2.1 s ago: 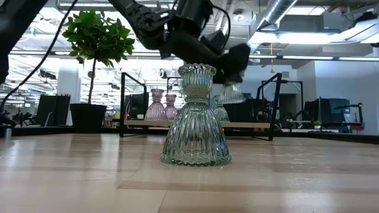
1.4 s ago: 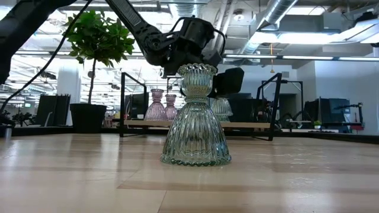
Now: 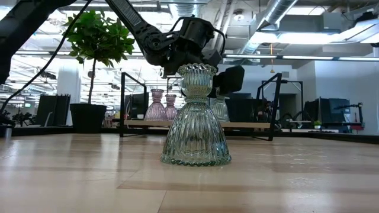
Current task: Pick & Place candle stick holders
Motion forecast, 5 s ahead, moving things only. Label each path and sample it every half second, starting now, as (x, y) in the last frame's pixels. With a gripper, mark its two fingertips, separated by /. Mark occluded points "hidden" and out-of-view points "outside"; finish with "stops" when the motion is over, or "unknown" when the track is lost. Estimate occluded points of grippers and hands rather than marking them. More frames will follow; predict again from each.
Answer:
green ribbed glass candlestick holder: (219, 104) (223, 105) (226, 106) stops
left gripper: (225, 95)/(211, 98) (230, 98)/(217, 102) (235, 98)/(221, 102) (238, 92)/(223, 95) (239, 77)/(225, 81) (239, 71)/(226, 75) (239, 68)/(226, 72) (235, 44)/(223, 50) (236, 13)/(225, 20) outside outside

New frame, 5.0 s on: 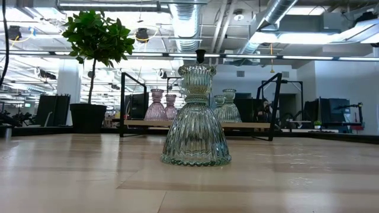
right gripper: outside outside outside (223, 23)/(227, 28) (204, 17)/(207, 21) outside outside outside outside outside outside

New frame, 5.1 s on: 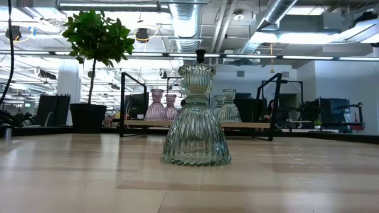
green ribbed glass candlestick holder: (196, 115) (196, 115) (196, 115) (196, 115) (196, 115) (196, 115) (196, 115) (203, 111) (226, 82) (221, 5) (235, 30)
right gripper: outside outside outside (203, 45)/(208, 48) (209, 55)/(216, 58) (201, 58)/(215, 71) (198, 73)/(210, 82) (205, 80)/(215, 89) (223, 53)/(232, 59) outside outside

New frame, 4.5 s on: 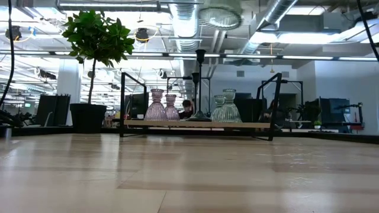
green ribbed glass candlestick holder: (221, 5) (235, 30) (242, 58) (240, 85) (239, 97) (239, 97) (239, 96) (241, 103) (240, 107) stops
right gripper: outside outside (243, 44)/(247, 48) (238, 74)/(242, 78) (236, 86)/(241, 89) (236, 86)/(241, 89) (236, 86)/(240, 89) (237, 91)/(242, 94) (237, 95)/(242, 97) (230, 83)/(235, 86) (224, 72)/(227, 74)

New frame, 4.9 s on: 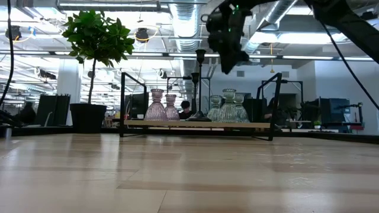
right gripper: (224, 72)/(227, 74) outside outside outside outside outside outside outside (286, 18)/(288, 21) (292, 42)/(294, 45) (296, 81)/(298, 85)

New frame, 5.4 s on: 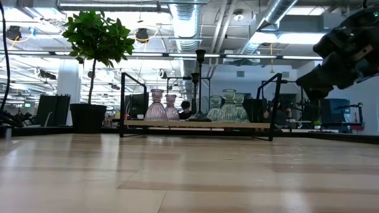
right gripper: (296, 80)/(297, 84) (302, 83)/(300, 93) (303, 86)/(295, 98) (298, 86)/(294, 94) (293, 86)/(293, 89) (295, 51)/(296, 55) (298, 48)/(299, 52) stops

